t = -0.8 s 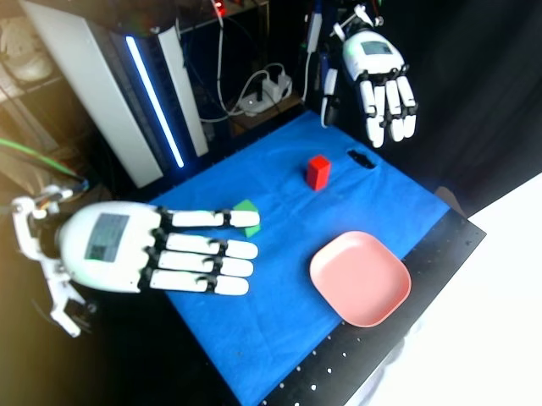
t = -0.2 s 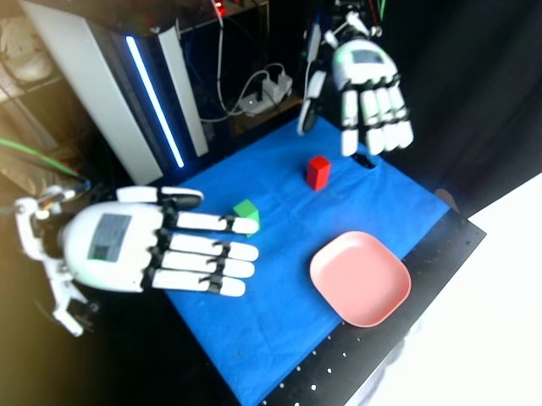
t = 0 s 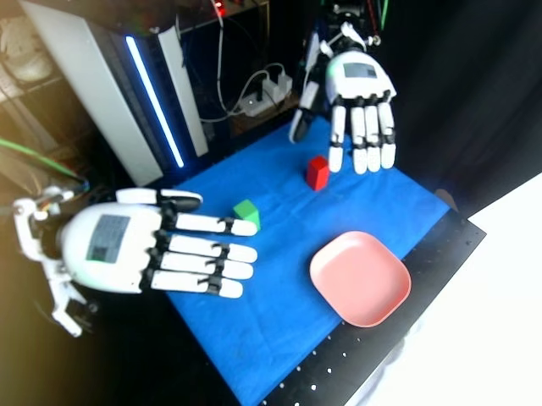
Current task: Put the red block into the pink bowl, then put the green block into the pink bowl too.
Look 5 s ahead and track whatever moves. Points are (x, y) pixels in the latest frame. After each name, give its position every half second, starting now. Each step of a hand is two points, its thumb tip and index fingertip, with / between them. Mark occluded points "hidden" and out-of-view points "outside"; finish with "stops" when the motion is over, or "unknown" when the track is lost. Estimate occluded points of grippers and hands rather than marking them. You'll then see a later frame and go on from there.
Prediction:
red block: (318, 173) (319, 173) (321, 175) (323, 177) (325, 179) (331, 178) (353, 203) (366, 231) (369, 263) (369, 282) (369, 282)
left robot hand: (202, 200)/(256, 228) (202, 201)/(257, 231) (203, 202)/(257, 231) (204, 204)/(257, 233) (205, 206)/(257, 235) (205, 206)/(258, 235) (208, 208)/(261, 236) (213, 211)/(265, 238) (215, 212)/(268, 239) (218, 211)/(269, 229) (223, 209)/(271, 208)
right robot hand: (294, 141)/(335, 171) (306, 156)/(335, 190) (312, 162)/(334, 193) (318, 167)/(332, 195) (321, 168)/(328, 192) (328, 167)/(335, 190) (349, 192)/(362, 218) (360, 220)/(377, 248) (348, 233)/(381, 273) (333, 211)/(380, 258) (330, 170)/(377, 203)

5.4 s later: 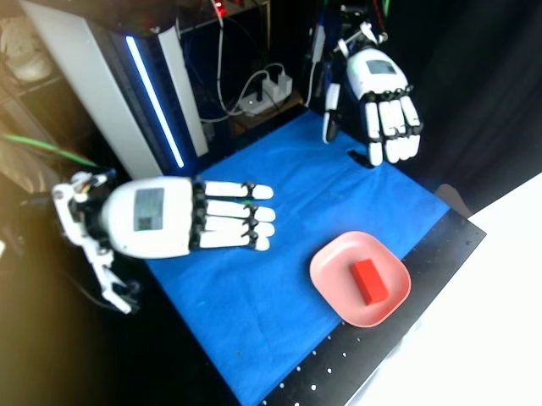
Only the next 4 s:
green block: (247, 217) hidden hidden hidden hidden hidden hidden hidden (339, 275)
left robot hand: (227, 207)/(273, 193) (237, 211)/(273, 200) (265, 217)/(298, 206) (298, 224)/(331, 211) (331, 231)/(363, 217) (350, 249)/(392, 241) (360, 256)/(412, 254) (360, 244)/(422, 243) (284, 210)/(367, 230)
right robot hand: (328, 142)/(375, 165) (322, 134)/(370, 150) (323, 132)/(372, 146) (325, 131)/(376, 145) (326, 131)/(379, 144) (326, 132)/(379, 146) (326, 133)/(378, 147) (324, 134)/(376, 148) (325, 129)/(384, 137)

